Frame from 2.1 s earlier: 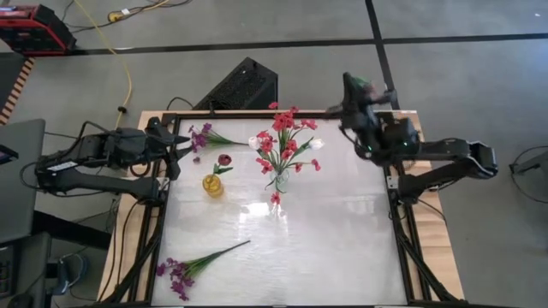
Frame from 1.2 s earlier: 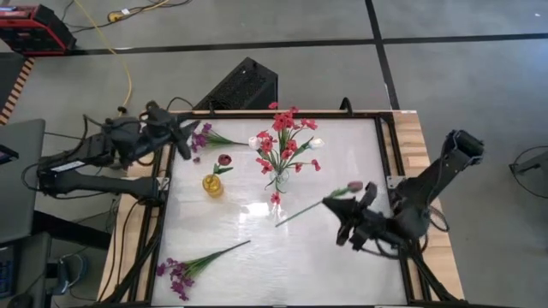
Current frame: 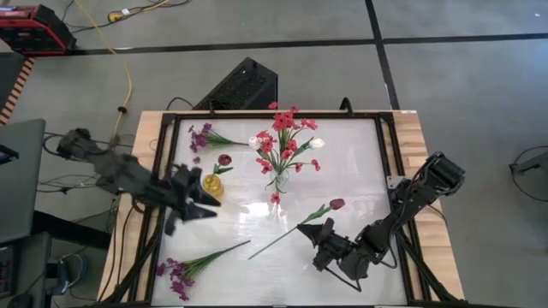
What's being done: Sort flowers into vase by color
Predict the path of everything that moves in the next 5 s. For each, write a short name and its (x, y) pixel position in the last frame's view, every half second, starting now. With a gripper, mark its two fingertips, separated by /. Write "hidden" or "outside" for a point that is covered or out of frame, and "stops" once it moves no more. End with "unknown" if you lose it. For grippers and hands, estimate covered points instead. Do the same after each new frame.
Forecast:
dark purple tulip: (303, 223) (294, 225) (274, 223) (268, 221) (267, 222) (264, 224) (261, 220) (259, 209) (256, 214) (258, 216) (259, 218)
robot's left gripper: (220, 204)/(217, 213) (236, 218)/(238, 226) (250, 224)/(253, 231) (251, 227)/(254, 233) (252, 231)/(253, 232) (252, 225)/(252, 225) (230, 217)/(230, 217) (210, 184)/(210, 184) (229, 213)/(229, 213) (237, 229)/(237, 229) (243, 228)/(242, 233)
robot's right gripper: (299, 226)/(299, 226) (289, 227)/(289, 227) (268, 226)/(268, 226) (261, 225)/(261, 225) (261, 226)/(261, 225) (266, 231)/(264, 228) (268, 225)/(266, 219) (267, 229)/(265, 220) (278, 252)/(273, 241) (278, 252)/(277, 249) (284, 261)/(276, 250)

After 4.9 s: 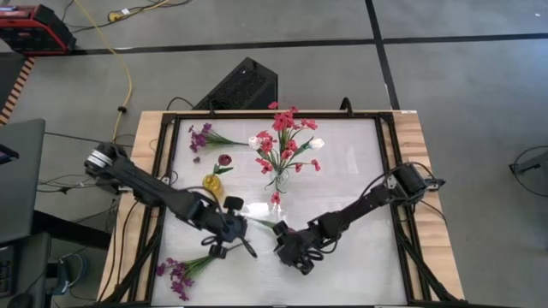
dark purple tulip: (258, 221) (259, 225) (259, 227) (259, 227) (259, 230) (257, 231) (250, 227) (238, 210) (219, 174) (199, 142) (194, 136)
robot's left gripper: (241, 231)/(241, 234) (251, 221)/(248, 232) (252, 219)/(250, 230) (251, 224)/(251, 225) (251, 225)/(251, 225) (252, 232)/(252, 232) (240, 227)/(240, 227) (233, 210)/(233, 210) (217, 191)/(217, 191) (199, 143)/(199, 143) (200, 147)/(200, 147)

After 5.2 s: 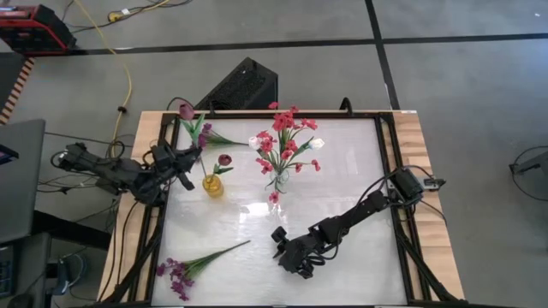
dark purple tulip: (196, 139) (200, 143) (200, 145) (202, 147) (205, 153) (208, 159) (211, 163) stops
robot's left gripper: (202, 148)/(202, 148) (205, 152)/(205, 152) (204, 150)/(204, 150) (206, 153)/(206, 153) (208, 157)/(208, 157) (209, 158)/(209, 158) (208, 156)/(211, 162) (200, 175)/(202, 182) (201, 218)/(202, 226) (211, 233)/(210, 241) (224, 246)/(217, 250)

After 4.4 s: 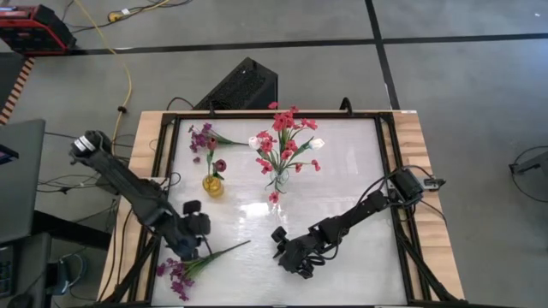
purple flower bunch: (195, 267) (195, 267) (196, 268) (199, 271) (203, 274) (205, 278) (222, 271) (183, 175) (182, 154) (188, 155) (192, 158)
robot's left gripper: (208, 231)/(207, 239) (223, 245)/(218, 252) (224, 248)/(218, 246) (221, 253)/(215, 249) (222, 256)/(217, 251) (221, 255)/(220, 255) (221, 251)/(221, 251) (202, 190)/(202, 190) (197, 166)/(197, 166) stops

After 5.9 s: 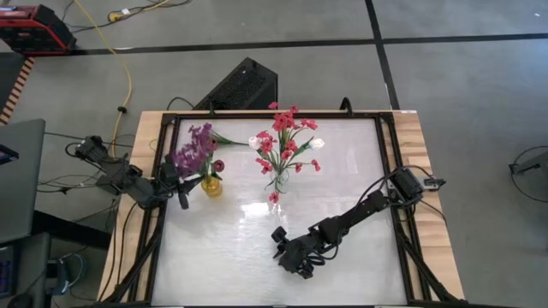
robot's left gripper: (203, 170)/(205, 176) (190, 178)/(192, 184) (166, 141)/(172, 146) (141, 107)/(150, 111) (166, 99)/(176, 106) (205, 77)/(214, 81) (224, 101)/(232, 100) (225, 129)/(232, 127) (224, 138)/(231, 134) (225, 145)/(231, 140) (224, 145)/(229, 140)

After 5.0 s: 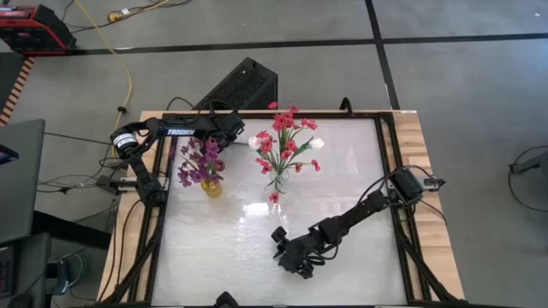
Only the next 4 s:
purple flower bunch: (211, 139) (213, 112) (214, 85) (184, 72) (165, 93) (176, 111) (188, 120) stops
robot's left gripper: (224, 145)/(229, 140) (233, 138)/(233, 138) (239, 109)/(239, 109) (181, 89)/(181, 89) (175, 112)/(175, 112) (188, 133)/(188, 133) (192, 138)/(192, 138) (194, 143)/(194, 143) (190, 140)/(190, 140)

